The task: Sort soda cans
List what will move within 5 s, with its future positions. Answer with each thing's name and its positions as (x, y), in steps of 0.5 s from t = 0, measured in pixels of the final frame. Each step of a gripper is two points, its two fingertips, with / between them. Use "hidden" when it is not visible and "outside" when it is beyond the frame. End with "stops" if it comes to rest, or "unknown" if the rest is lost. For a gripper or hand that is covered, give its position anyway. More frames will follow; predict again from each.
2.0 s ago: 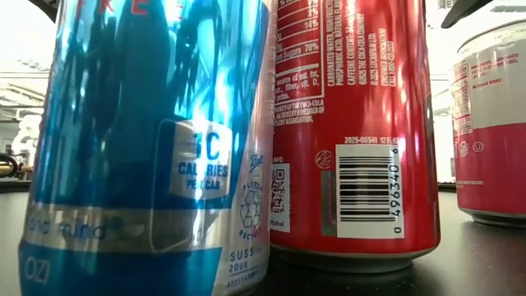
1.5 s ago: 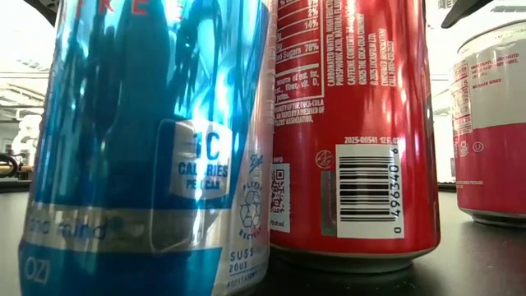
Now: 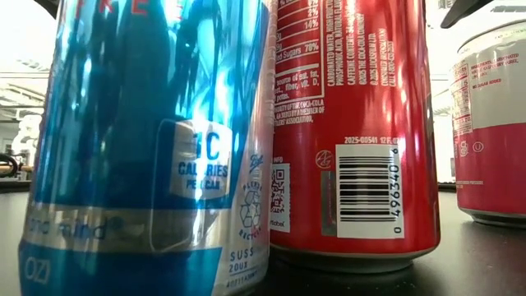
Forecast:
robot's left gripper: (153, 140)/(172, 131) (154, 114)/(173, 101) (153, 65)/(163, 28) (151, 19)/outside (138, 47)/outside (134, 49)/outside (134, 49)/outside (134, 49)/outside (134, 50)/outside (136, 49)/outside (141, 62)/outside
robot's right gripper: outside/(443, 28) outside/(440, 28) outside/(498, 26) outside outside outside outside outside outside outside outside

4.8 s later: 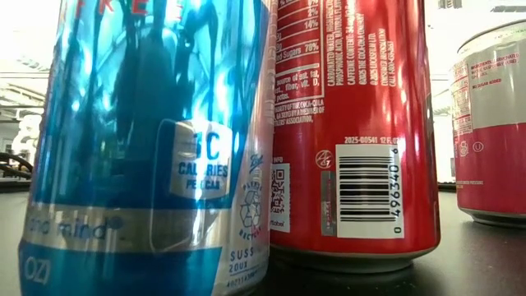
robot's left gripper: (141, 54)/outside (141, 67)/outside (141, 67)/outside (150, 67)/(117, 6) (185, 80)/(182, 59) (177, 100)/(175, 95) (169, 91)/(170, 84) (160, 95)/(163, 89) (161, 96)/(165, 91) (157, 112)/(160, 105) (158, 109)/(161, 102)
robot's right gripper: outside outside outside outside outside outside (305, 13)/(320, 34) (260, 60)/(277, 70) (263, 111)/(282, 114) (270, 129)/(289, 131) (265, 134)/(287, 136)

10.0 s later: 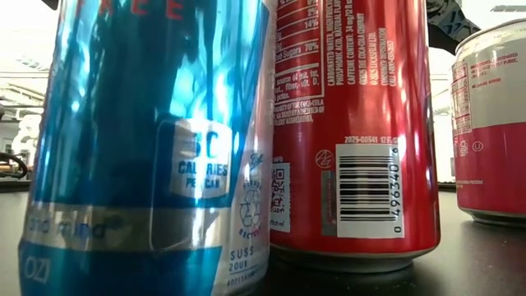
robot's left gripper: (152, 113)/(154, 106) (151, 113)/(154, 106) (151, 113)/(153, 106) (151, 113)/(153, 105) (153, 113)/(155, 104) (148, 115)/(159, 102) (144, 117)/(159, 92) stops
robot's right gripper: (261, 139)/(281, 140) (261, 139)/(281, 140) (259, 140)/(283, 142) (258, 125)/(284, 129) (264, 76)/(291, 81) (270, 33)/(301, 45) outside outside outside outside outside

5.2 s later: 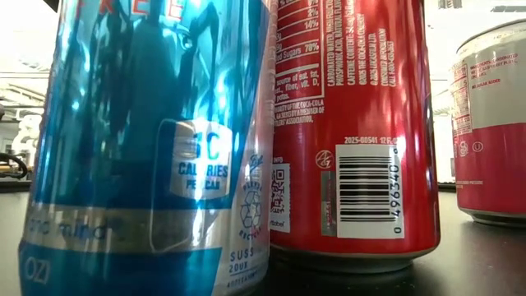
robot's right gripper: outside outside outside outside outside outside outside (433, 7)/(460, 33) (345, 33)/(365, 49) (314, 76)/(327, 82) (316, 81)/(324, 85)

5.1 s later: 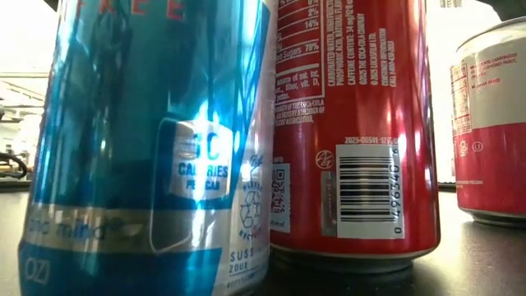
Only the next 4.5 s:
robot's right gripper: (317, 80)/(324, 85) (348, 106)/(346, 109) (334, 126)/(329, 126) (334, 153)/(328, 147) (327, 151)/(320, 144) (330, 150)/(321, 144) (331, 149)/(320, 141) (331, 134)/(321, 125) (324, 59)/(339, 61) (335, 6)/(357, 26)

